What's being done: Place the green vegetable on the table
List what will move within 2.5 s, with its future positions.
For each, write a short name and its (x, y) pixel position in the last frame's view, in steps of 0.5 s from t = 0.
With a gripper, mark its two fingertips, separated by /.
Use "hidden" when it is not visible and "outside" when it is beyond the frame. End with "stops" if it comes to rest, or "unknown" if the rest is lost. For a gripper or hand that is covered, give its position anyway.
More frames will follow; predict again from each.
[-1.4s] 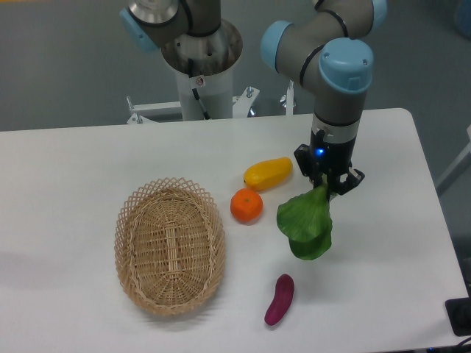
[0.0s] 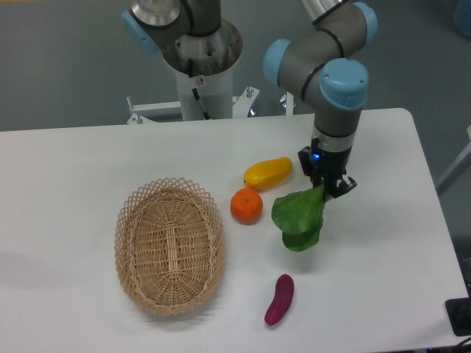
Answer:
gripper: (326, 200)/(315, 191) (326, 197)/(317, 188) (336, 203)/(311, 177) (357, 195)/(326, 172) (392, 171)/(355, 152) (402, 154)/(364, 132)

